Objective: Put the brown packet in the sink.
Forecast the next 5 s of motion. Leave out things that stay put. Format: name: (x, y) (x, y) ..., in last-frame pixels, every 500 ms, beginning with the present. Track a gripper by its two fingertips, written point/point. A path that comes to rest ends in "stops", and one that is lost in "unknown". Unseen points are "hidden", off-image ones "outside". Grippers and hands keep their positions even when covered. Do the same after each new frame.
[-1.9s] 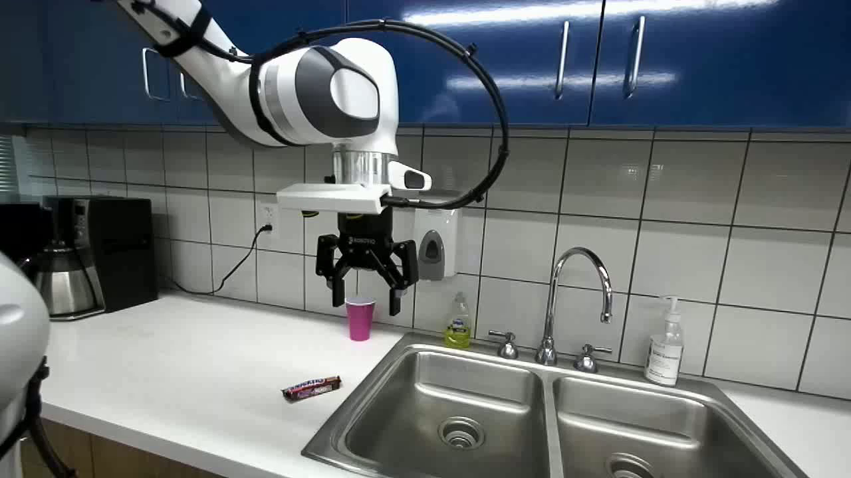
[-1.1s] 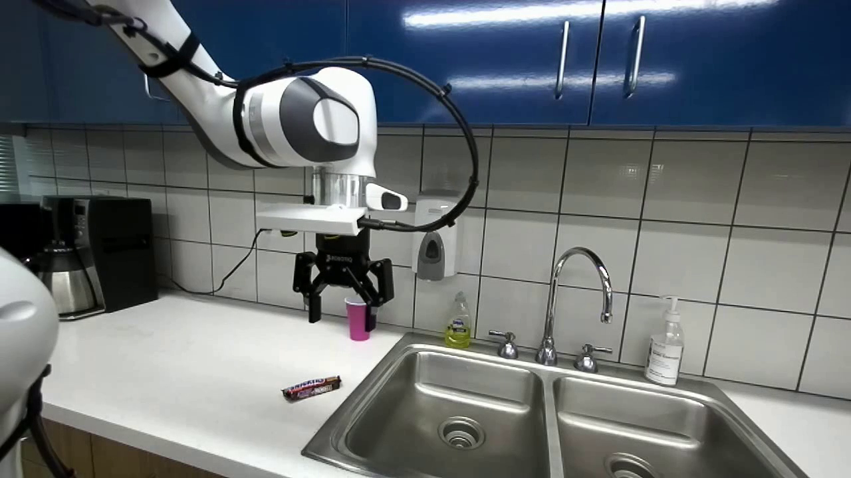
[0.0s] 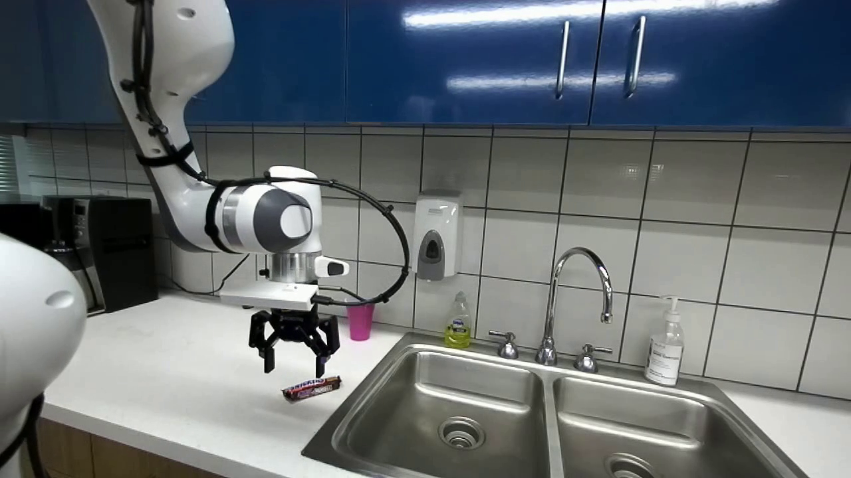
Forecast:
gripper: (319, 375)/(271, 372) (322, 375)/(279, 372) (326, 377)/(285, 374) (326, 378)/(286, 376) (329, 379)/(290, 376) (332, 381)/(300, 373) (320, 384)/(293, 373) (319, 385)/(296, 371) (322, 388)/(301, 375) (325, 391)/(305, 377) (328, 393)/(308, 378)

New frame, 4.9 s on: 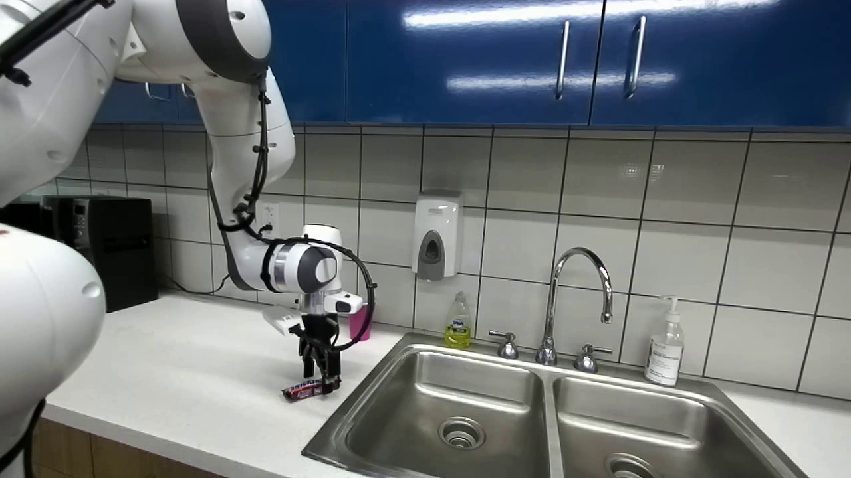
brown candy bar packet: (311, 389) (311, 389) (311, 387) (311, 384) (313, 369) (333, 368) (364, 374) (396, 387) (423, 418) (439, 442) (444, 455)
gripper: (327, 392)/(308, 378) (324, 395)/(311, 386) (320, 392)/(315, 388) (320, 389)/(315, 385) (321, 371)/(315, 368) (344, 370)/(336, 368) (376, 375)/(367, 373) (410, 388)/(400, 384) (438, 421)/(428, 416) (452, 444)/(442, 439) (455, 460)/(445, 455)

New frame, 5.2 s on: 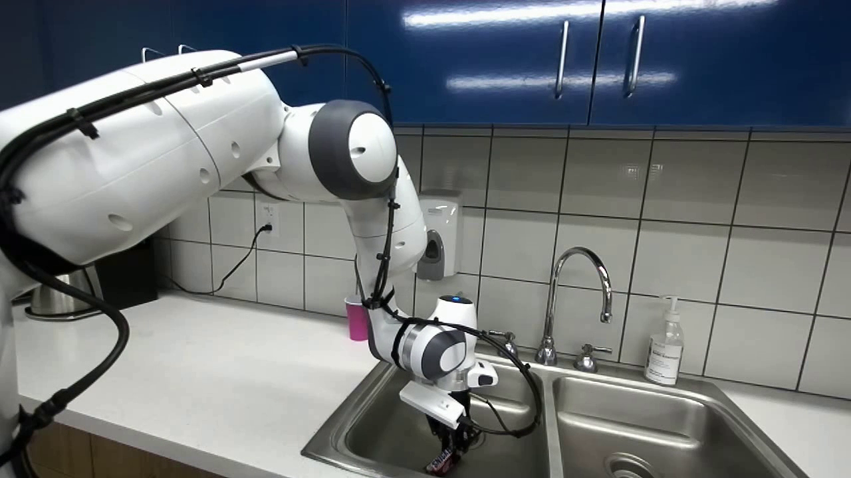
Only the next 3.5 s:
gripper: (455, 462)/(446, 457) (462, 463)/(443, 453) (467, 453)/(432, 438) (468, 430)/(432, 420) (461, 417)/(423, 409) (442, 413)/(402, 405) (419, 418)/(374, 410) (393, 411)/(343, 405)

